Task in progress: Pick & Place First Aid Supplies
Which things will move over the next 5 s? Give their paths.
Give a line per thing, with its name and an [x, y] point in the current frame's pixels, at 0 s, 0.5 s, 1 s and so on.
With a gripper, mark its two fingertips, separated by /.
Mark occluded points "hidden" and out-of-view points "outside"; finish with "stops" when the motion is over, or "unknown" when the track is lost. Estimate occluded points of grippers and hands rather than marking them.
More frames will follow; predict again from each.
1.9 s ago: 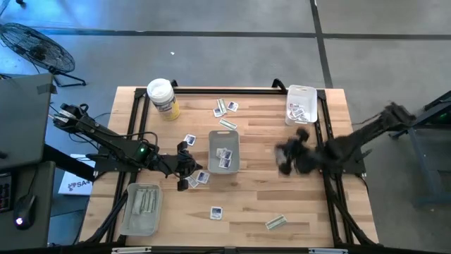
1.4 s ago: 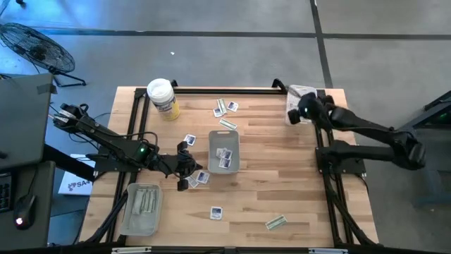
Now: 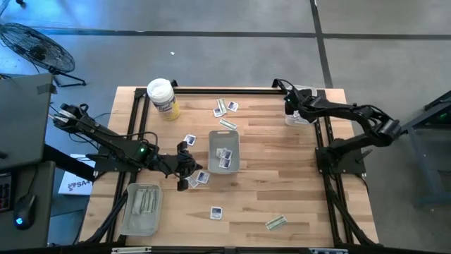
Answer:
long wrapped bandage: [276, 222] [276, 222] [276, 222] [276, 222] [276, 222] [276, 222] [277, 222] [277, 222] [277, 222] [275, 222] [271, 212]
robot's right gripper: [307, 105]/[307, 105] [298, 106]/[299, 106] [296, 98]/[301, 97] [265, 155]/[267, 151] [277, 209]/[277, 205] [281, 221]/[280, 215] [279, 217]/[278, 213] [281, 217]/[280, 212] [280, 216]/[279, 212] [279, 214]/[278, 210] [276, 207]/[276, 207]

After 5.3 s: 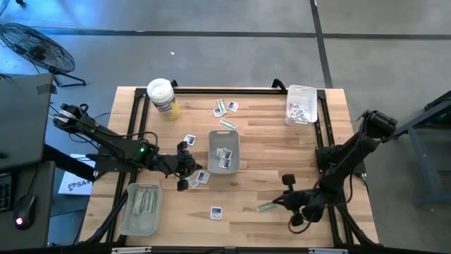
long wrapped bandage: [268, 206] [259, 180] [251, 173] [243, 167] [237, 161] [234, 160] hidden [161, 179] hidden hidden hidden
robot's left gripper: [202, 168]/[202, 168] [206, 171]/[206, 171] [218, 173]/[218, 174] [228, 160]/[228, 171] [232, 154]/[233, 163] [231, 159]/[231, 159] [197, 161]/[197, 161] [148, 190]/[148, 190] [145, 204]/[145, 204] [146, 195]/[147, 198] [141, 190]/[142, 195]
robot's right gripper: [273, 203]/[273, 203] [266, 178]/[266, 178] [253, 166]/[253, 166] [251, 163]/[251, 163] [245, 161]/[245, 161] [244, 161]/[244, 160] [246, 167]/[249, 160] [244, 170]/[247, 163] stops

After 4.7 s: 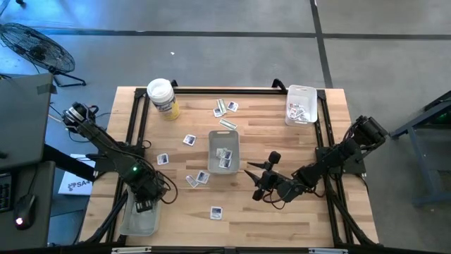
small white and red packet: [192, 181] [192, 181] [192, 181] [192, 181] [192, 181] [193, 179] [195, 179] [202, 181] [214, 183] [221, 181] hidden
robot's left gripper: [141, 194]/[142, 198] [155, 184]/[156, 189] [191, 175]/[190, 180] [195, 173]/[194, 178] [194, 174]/[193, 178] [193, 175]/[192, 179] [187, 176]/[187, 176] [199, 177]/[199, 177] [215, 184]/[215, 184] [219, 180]/[219, 180] [219, 181]/[219, 181]
robot's right gripper: [244, 170]/[247, 163] [244, 170]/[247, 164] [242, 184]/[243, 177] [243, 194]/[242, 187] [244, 193]/[243, 186] [244, 193]/[244, 186] [247, 192]/[248, 184] [246, 192]/[247, 185] [231, 196]/[232, 187] [222, 188]/[224, 178] [222, 184]/[222, 183]

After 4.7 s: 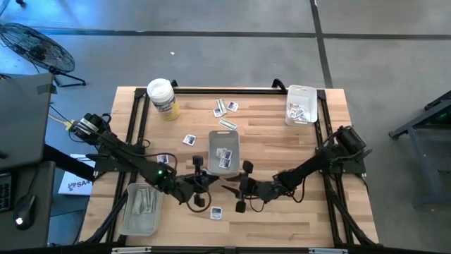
small white and red packet: [222, 179] hidden hidden hidden [295, 113] [296, 115] hidden hidden hidden hidden [297, 115]
robot's left gripper: [219, 178]/[219, 178] [218, 180]/[218, 182] [202, 169]/[202, 177] [199, 165]/[200, 173] [195, 163]/[196, 171] [184, 153]/[188, 159] [184, 145]/[187, 151] [183, 141]/[188, 144] [181, 141]/[186, 143] [184, 140]/[189, 142] [186, 142]/[188, 143]
robot's right gripper: [222, 186]/[223, 181] [223, 183]/[223, 183] [253, 142]/[253, 142] [300, 103]/[300, 103] [301, 106]/[301, 106] [296, 106]/[301, 104] [286, 108]/[291, 104] [274, 125]/[278, 121] [271, 130]/[275, 125] stops

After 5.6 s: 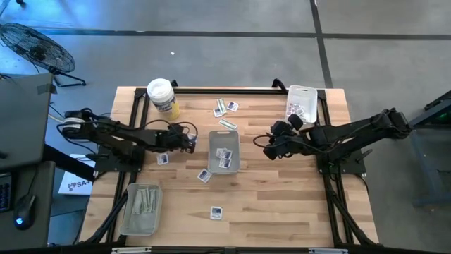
square blue and white packet: [191, 139] [192, 139] [192, 139] [192, 139] [193, 139] [195, 136] [198, 140] [214, 145] [219, 152] stops
robot's left gripper: [186, 139]/[186, 139] [186, 142]/[186, 142] [185, 138]/[185, 144] [186, 136]/[185, 142] [188, 137]/[186, 141] [190, 138]/[190, 138] [193, 139]/[193, 139] [205, 142]/[205, 142] [218, 150]/[218, 150] [218, 148]/[217, 152] [199, 175]/[198, 178]
robot's right gripper: [266, 133]/[270, 128] [266, 133]/[270, 128] [266, 133]/[270, 128] [266, 133]/[270, 128] [266, 133]/[270, 128] [265, 134]/[269, 129] [265, 139]/[268, 134] [259, 154]/[262, 148] [258, 163]/[260, 157] [258, 164]/[260, 158] [256, 169]/[257, 163]

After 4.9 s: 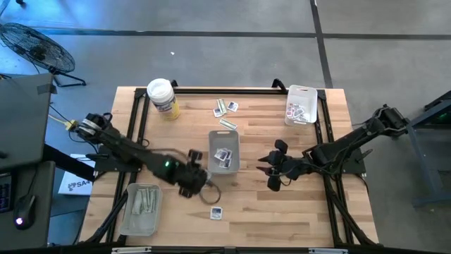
square blue and white packet: [204, 176] [204, 176] [209, 179] [214, 189] [212, 194] [215, 195] [218, 196] [219, 197] [218, 197] [218, 195] [218, 175]
robot's left gripper: [203, 169]/[202, 174] [202, 174]/[202, 178] [206, 177]/[206, 180] [211, 188]/[210, 191] [206, 187]/[205, 190] [210, 191]/[209, 194] [215, 189]/[214, 193] [214, 189]/[214, 192] [214, 188]/[214, 192] [214, 188]/[213, 192] [210, 185]/[209, 188]
robot's right gripper: [257, 167]/[258, 161] [248, 187]/[249, 180] [237, 199]/[236, 192] [227, 197]/[225, 191] [222, 198]/[220, 193] [221, 199]/[218, 194] [224, 195]/[221, 190] [223, 200]/[220, 196] [224, 198]/[221, 193] [222, 196]/[222, 195] [225, 203]/[225, 202]

